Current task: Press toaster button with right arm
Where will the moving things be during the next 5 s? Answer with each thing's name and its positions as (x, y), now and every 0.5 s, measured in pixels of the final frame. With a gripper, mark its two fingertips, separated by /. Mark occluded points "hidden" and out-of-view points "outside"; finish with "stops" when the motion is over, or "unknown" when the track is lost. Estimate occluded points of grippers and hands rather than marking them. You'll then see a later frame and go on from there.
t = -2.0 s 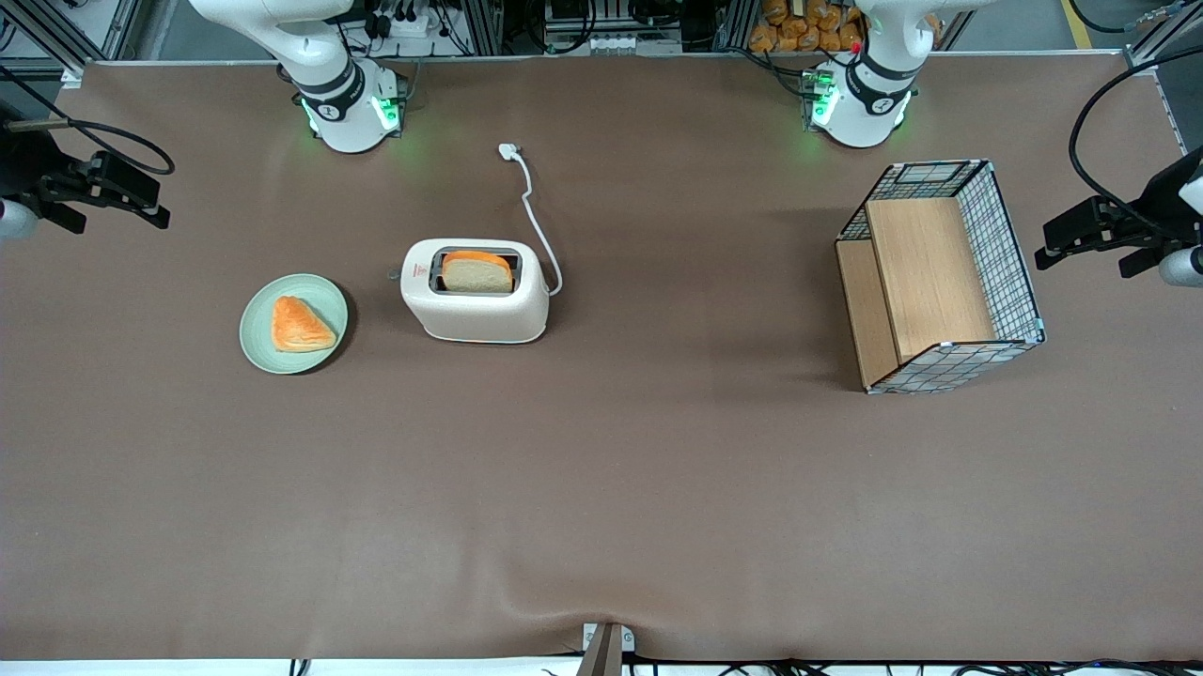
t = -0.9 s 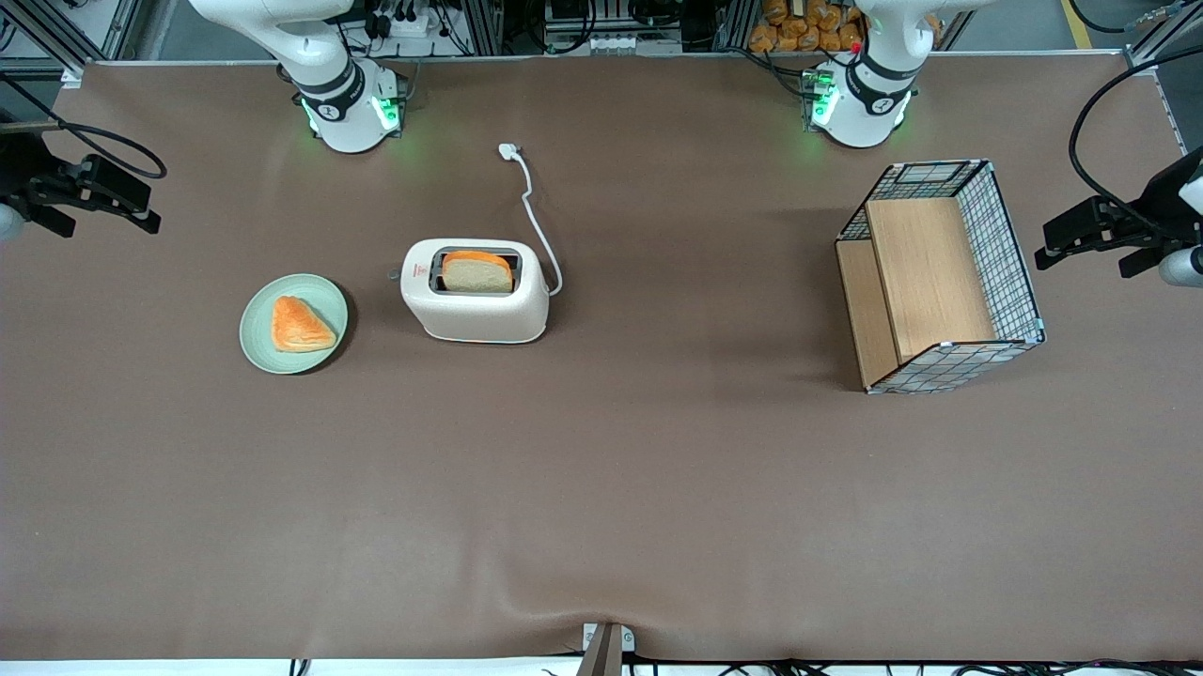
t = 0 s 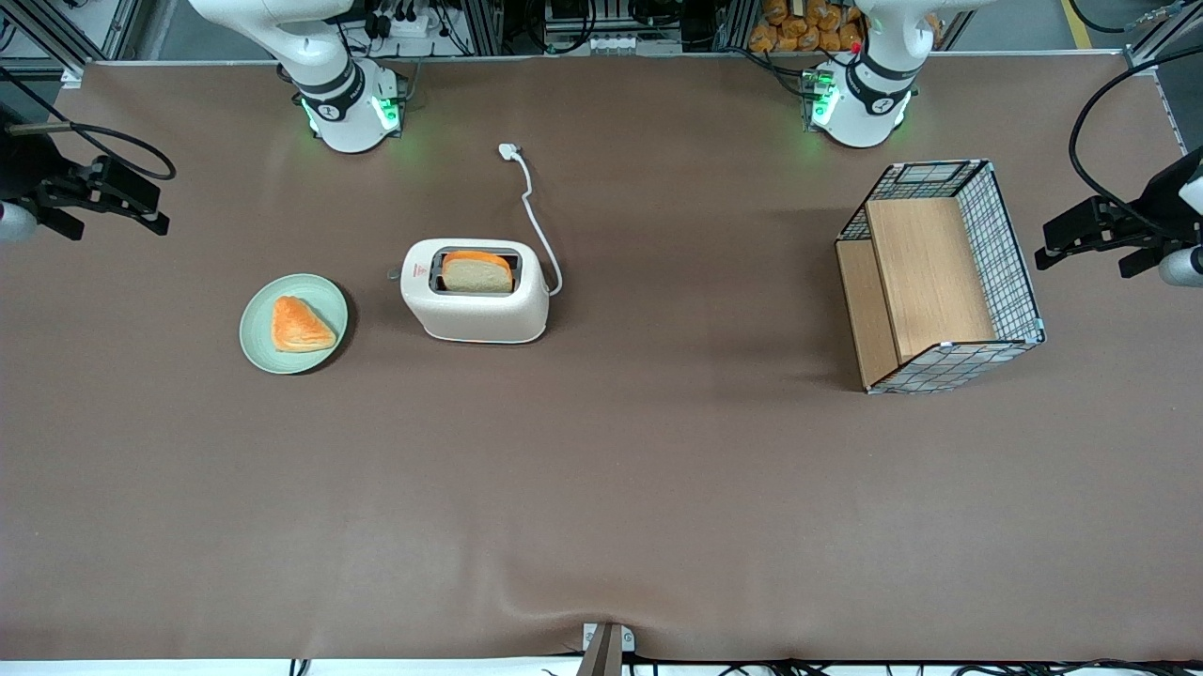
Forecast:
left gripper: (165, 233)/(169, 222) (179, 238)/(183, 227) (196, 252)/(199, 243) (215, 273)/(218, 263) (235, 293)/(237, 284) (308, 313)/(308, 304) (334, 301)/(334, 293) (351, 282)/(351, 274) (376, 282)/(376, 274) (391, 276)/(391, 269) (386, 274)/(386, 269)

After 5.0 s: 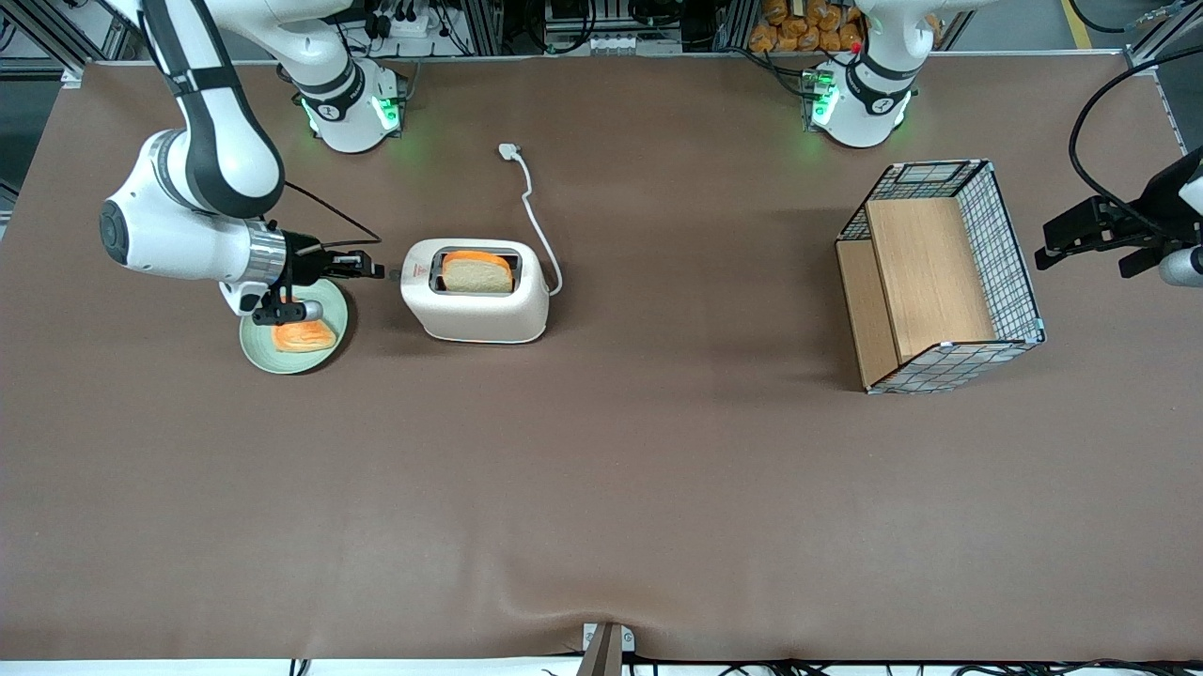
left gripper: (385, 274)/(385, 269) (397, 276)/(397, 269) (402, 279)/(402, 272) (402, 280)/(402, 274) (398, 284)/(398, 276) (393, 285)/(393, 278) (398, 287)/(398, 280) (350, 274)/(348, 267) (289, 260)/(287, 250) (232, 236)/(232, 225) (191, 218)/(193, 206)

